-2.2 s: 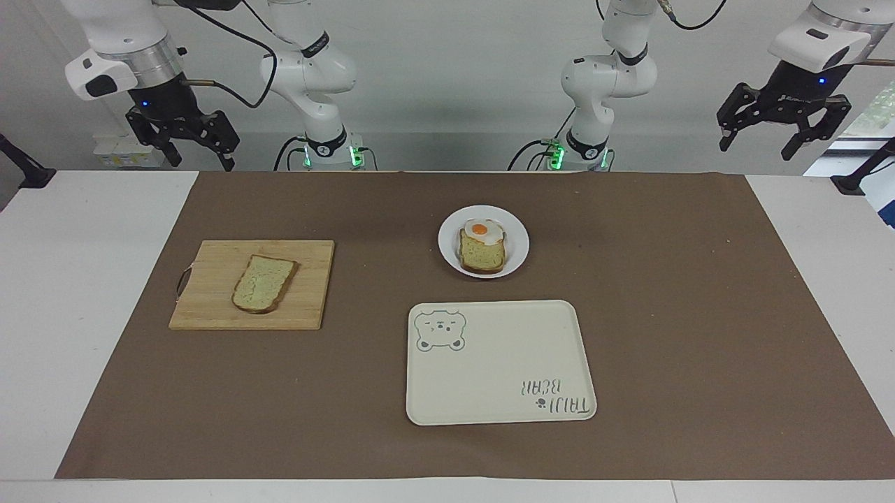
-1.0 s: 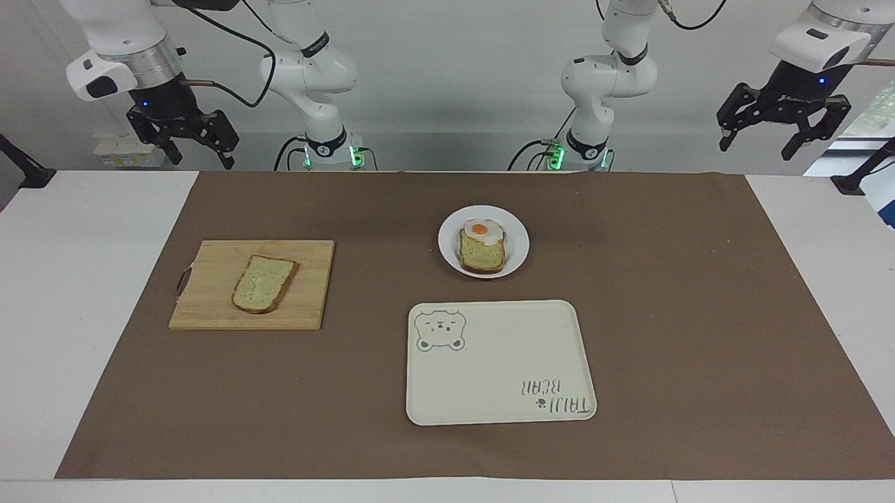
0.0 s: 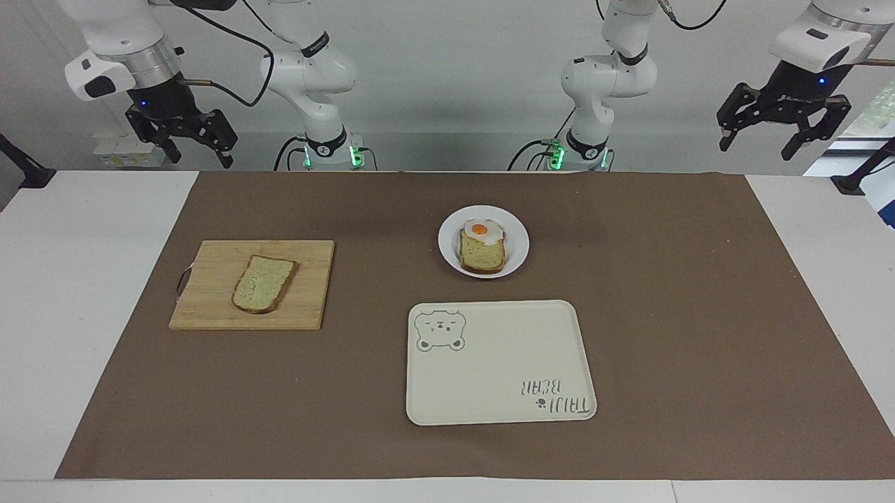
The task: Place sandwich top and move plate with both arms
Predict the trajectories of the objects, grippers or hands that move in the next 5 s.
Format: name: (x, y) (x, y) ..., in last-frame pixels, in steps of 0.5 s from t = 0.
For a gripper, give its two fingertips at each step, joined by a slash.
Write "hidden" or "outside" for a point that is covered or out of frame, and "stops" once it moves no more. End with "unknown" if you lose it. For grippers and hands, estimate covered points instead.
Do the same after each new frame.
robot's right gripper: (178, 160)/(227, 165) (179, 159)/(228, 164) (180, 159)/(228, 164) (184, 161)/(232, 166) (190, 174)/(236, 179) (203, 197)/(249, 201) (203, 200)/(249, 203) (207, 235)/(253, 236) (207, 270)/(249, 270) (222, 273)/(258, 274) (234, 275)/(269, 276)

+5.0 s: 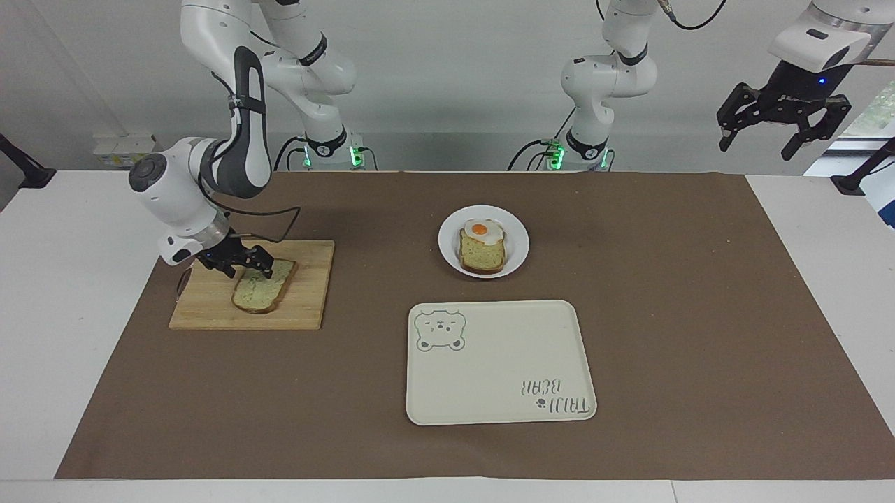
plain bread slice: (264, 284) (264, 284) (267, 284) (271, 285) (271, 286) (268, 270) (284, 249) (361, 242) (440, 247) (487, 244) (498, 240)
robot's right gripper: (234, 275)/(269, 276) (236, 274)/(270, 275) (245, 277)/(266, 277) (253, 278)/(255, 278) (251, 278)/(252, 278) (243, 263)/(244, 263) (255, 236)/(256, 235) (343, 228)/(344, 227) (424, 232)/(425, 232) (482, 233)/(483, 233) (485, 223)/(486, 222)

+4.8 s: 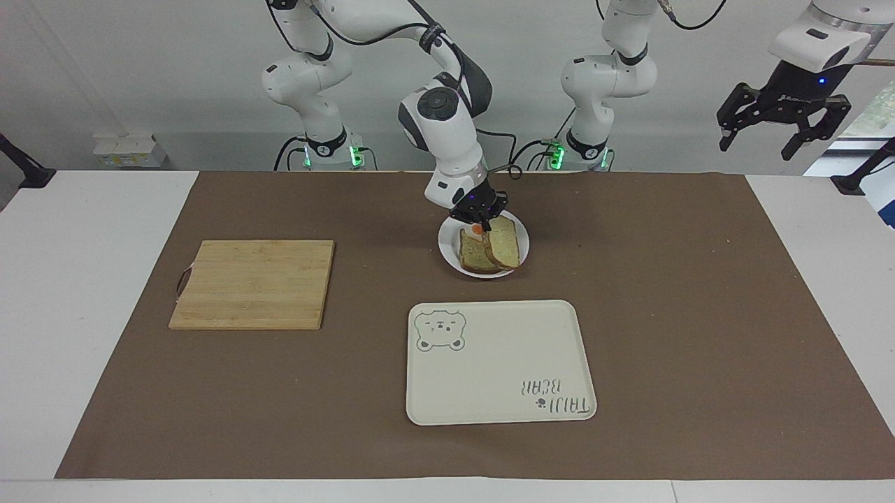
robot's left gripper: (726, 148)/(784, 155) (726, 148)/(784, 155) (726, 148)/(784, 155) (722, 146)/(780, 154) (677, 156)/(723, 171) (610, 206)/(640, 222) (555, 226)/(573, 237) (536, 233)/(550, 243) (519, 241)/(531, 249) (515, 244)/(517, 245) (519, 246)/(520, 247)
robot's right gripper: (486, 229)/(487, 228) (480, 225)/(481, 224) (468, 232)/(478, 230) (435, 243)/(472, 237) (384, 240)/(424, 238) (325, 221)/(367, 219) (261, 199)/(306, 199) (224, 181)/(271, 183) (198, 152)/(251, 155) (201, 165)/(253, 167) (200, 165)/(252, 167)

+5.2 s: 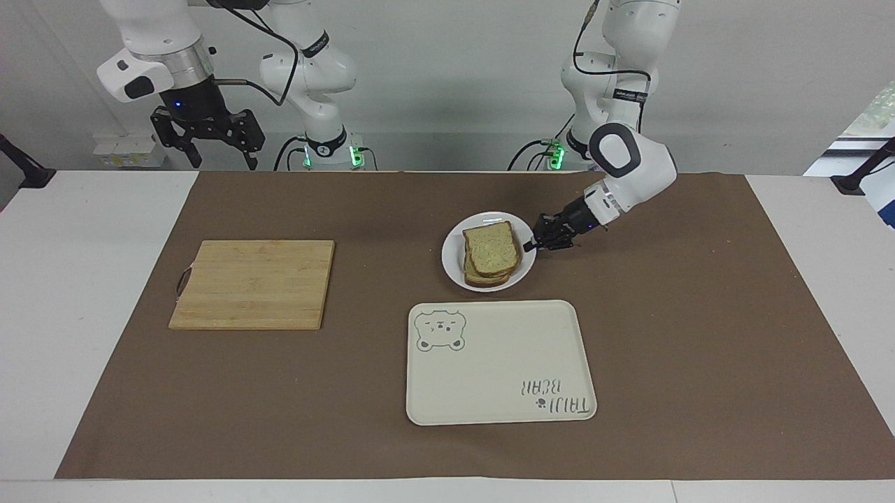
plain bread slice: (491, 249) (515, 274) (534, 323) (516, 354) (500, 354) stops
white round plate: (488, 251) (512, 276) (529, 326) (514, 357) (496, 357) stops
bread slice with fried egg: (487, 258) (509, 285) (528, 337) (512, 368) (495, 366) stops
robot's left gripper: (526, 251)/(527, 252) (554, 273)/(555, 274) (575, 317)/(576, 318) (557, 349)/(559, 349) (533, 349)/(535, 350) (530, 344)/(548, 349) (585, 336)/(620, 348) (664, 268)/(713, 283) (715, 188)/(772, 200) (725, 146)/(781, 157) (733, 128)/(791, 138)

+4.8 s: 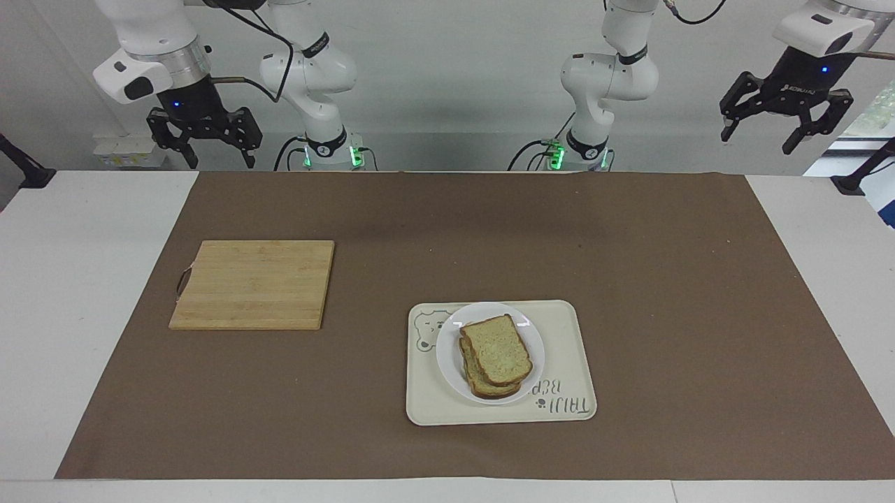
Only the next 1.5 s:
robot's left gripper: (727, 138)/(785, 149) (742, 123)/(799, 131) (732, 124)/(789, 131) (723, 126)/(778, 130)

